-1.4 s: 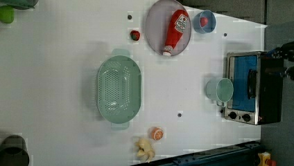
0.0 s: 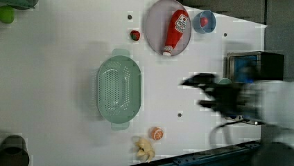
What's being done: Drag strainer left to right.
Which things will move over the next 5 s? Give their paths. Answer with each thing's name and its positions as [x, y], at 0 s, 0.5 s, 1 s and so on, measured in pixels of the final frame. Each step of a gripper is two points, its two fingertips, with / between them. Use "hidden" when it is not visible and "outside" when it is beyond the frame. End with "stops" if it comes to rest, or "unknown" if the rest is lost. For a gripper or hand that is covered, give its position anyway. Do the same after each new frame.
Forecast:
green oval strainer: [119, 89] [119, 89] [119, 89] [120, 90] [122, 91] [131, 90] [141, 88] [152, 88] [168, 86] [182, 86] [190, 87]
black robot gripper: [181, 84]/[198, 103] [129, 94]/[142, 117] [122, 89]/[131, 112] [122, 86]/[127, 108] [128, 82]/[132, 103] [137, 79]/[140, 100] [148, 80]/[150, 101] [157, 80]/[159, 100] [172, 78]/[173, 98] [184, 78]/[186, 96] [192, 79]/[194, 97]

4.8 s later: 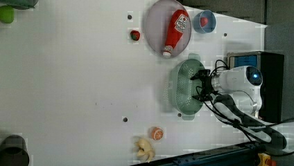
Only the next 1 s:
green oval strainer: [189, 87] [192, 88] [196, 89]
black robot gripper: [190, 79]/[192, 97] [194, 80]/[198, 98] [199, 81]/[204, 100]

